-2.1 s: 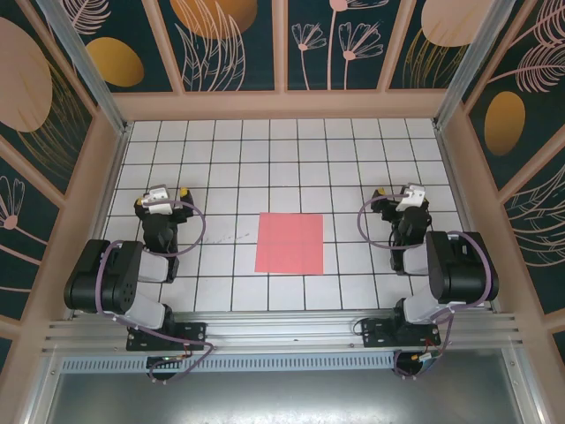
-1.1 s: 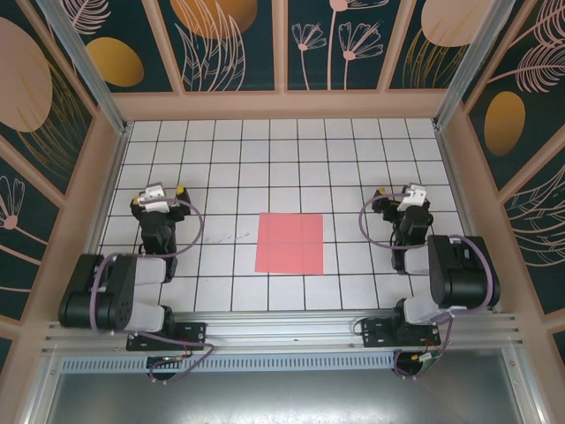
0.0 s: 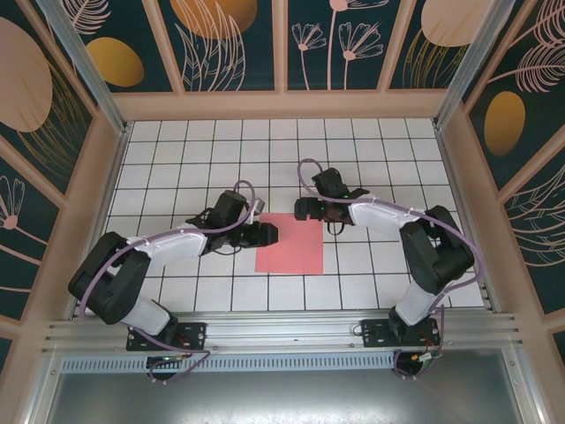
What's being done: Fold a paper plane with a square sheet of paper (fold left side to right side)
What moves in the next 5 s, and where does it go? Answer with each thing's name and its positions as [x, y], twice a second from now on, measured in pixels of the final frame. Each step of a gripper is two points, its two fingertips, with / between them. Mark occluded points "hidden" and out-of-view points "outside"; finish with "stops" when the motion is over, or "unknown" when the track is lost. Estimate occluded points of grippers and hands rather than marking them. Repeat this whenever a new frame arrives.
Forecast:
pink square paper: [290, 243] [290, 243] [290, 241] [296, 218] [303, 194] [304, 181] [297, 182] [290, 182] [283, 199] [278, 212] [279, 208]
robot's left gripper: [268, 238]/[278, 237] [268, 253]/[277, 251] [268, 253]/[276, 251] [265, 246]/[275, 244] [237, 199]/[253, 195] [249, 155]/[262, 170] [262, 158]/[266, 172] [262, 171]/[262, 171] [261, 203]/[261, 203] [258, 211]/[259, 210] [259, 207]/[259, 207]
robot's right gripper: [302, 211]/[330, 212] [297, 220]/[325, 219] [287, 228]/[315, 225] [289, 235]/[301, 234] [296, 210]/[300, 211] [298, 160]/[300, 157] [291, 167]/[292, 163] [299, 155]/[316, 146] [326, 157]/[355, 158] [316, 170]/[336, 176] [294, 188]/[299, 190]

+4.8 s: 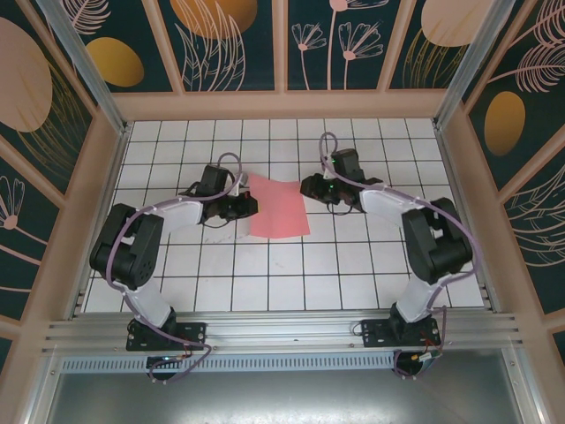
pink square paper: [277, 208] [282, 208] [287, 207] [292, 206] [293, 205] [294, 204] stops
robot's left gripper: [258, 209]/[258, 209] [260, 205]/[260, 205] [266, 200]/[275, 197] [279, 202]/[288, 199] [281, 202]/[292, 199] [285, 202]/[290, 201] [280, 200]/[289, 199] [270, 201]/[283, 198] [279, 203]/[291, 201] stops
robot's right gripper: [301, 188]/[308, 191] [294, 196]/[300, 197] [295, 203]/[300, 205] [297, 191]/[308, 195] [300, 186]/[313, 193] [295, 186]/[304, 192] [296, 192]/[296, 192] [306, 197]/[306, 197] [308, 199]/[308, 199] [307, 197]/[315, 199] [317, 182]/[329, 186]

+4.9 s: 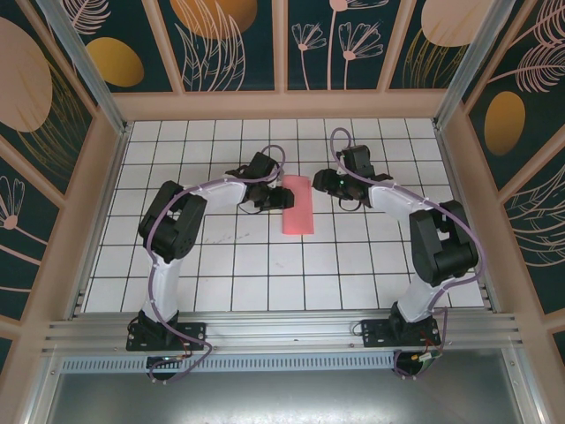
robot's left gripper: [278, 206]/[291, 204] [278, 206]/[292, 205] [278, 206]/[293, 205] [278, 206]/[294, 206] [278, 206]/[294, 206] [278, 206]/[294, 206] [278, 206]/[294, 206] [278, 206]/[295, 206] [285, 192]/[292, 192] [292, 206]/[298, 205] [286, 210]/[292, 210]
robot's right gripper: [317, 182]/[329, 186] [317, 185]/[330, 189] [317, 184]/[330, 188] [317, 186]/[329, 190] [316, 186]/[327, 190] [311, 198]/[313, 199] [307, 202]/[308, 203] stops

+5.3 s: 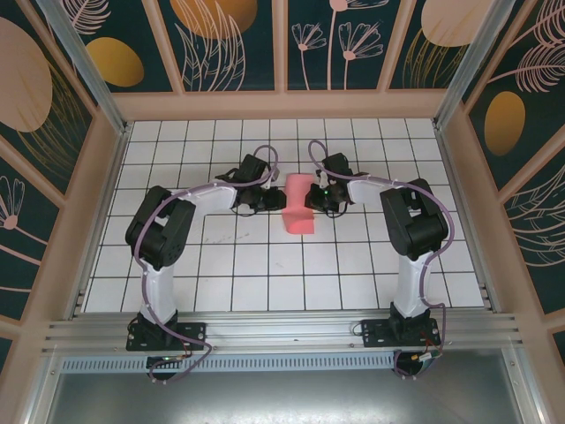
robot's left gripper: [279, 205]/[285, 205] [291, 208]/[296, 207] [289, 211]/[294, 210] [288, 211]/[294, 211] [288, 211]/[294, 211] [288, 211]/[294, 211] [289, 212]/[295, 212] [287, 216]/[293, 216] [285, 223]/[292, 224] [285, 238]/[291, 239] [284, 202]/[290, 202]
robot's right gripper: [307, 205]/[309, 206] [307, 205]/[309, 206] [307, 205]/[309, 206] [307, 199]/[308, 200] [298, 187]/[299, 187] stops

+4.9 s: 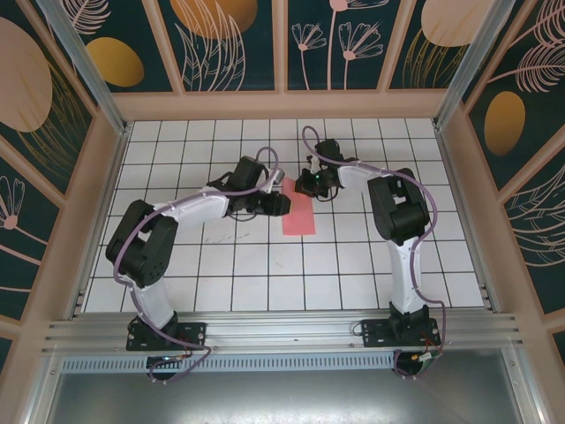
robot's left gripper: [284, 209]/[290, 209] [287, 207]/[293, 207] [288, 211]/[294, 211] [288, 210]/[294, 211] [288, 210]/[295, 210] [291, 202]/[300, 202] [290, 198]/[297, 198] [286, 198]/[291, 198] [289, 192]/[294, 192] [285, 175]/[290, 174] [278, 175]/[283, 175]
robot's right gripper: [297, 191]/[297, 192] [296, 191]/[297, 192] [295, 190]/[297, 191] [306, 187]/[308, 188] [304, 215]/[306, 215] [307, 218]/[308, 218] stops

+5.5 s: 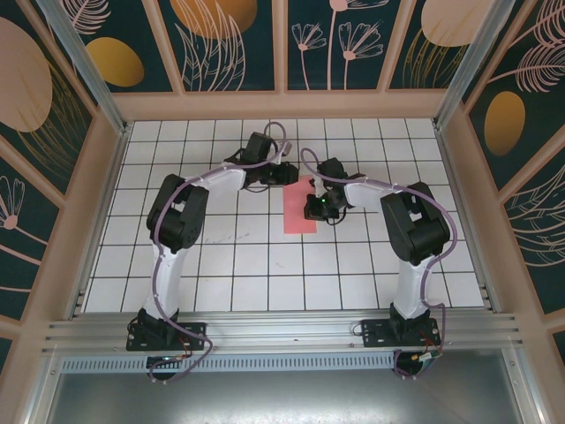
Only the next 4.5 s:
robot's left gripper: [294, 177]/[297, 177] [292, 182]/[296, 182] [287, 178]/[291, 178] [272, 172]/[277, 171] [289, 187]/[294, 186] [287, 192]/[291, 192] [287, 192]/[291, 192] [283, 193]/[291, 192] [286, 197]/[303, 204] [297, 218]/[318, 232]
robot's right gripper: [308, 218]/[308, 218] [308, 218]/[308, 218] [308, 218]/[308, 218] [306, 217]/[308, 217] [313, 190]/[327, 194] [315, 202]/[326, 206] [309, 210]/[318, 216] [303, 201]/[310, 206] [300, 185]/[305, 189] [301, 187]/[306, 191]

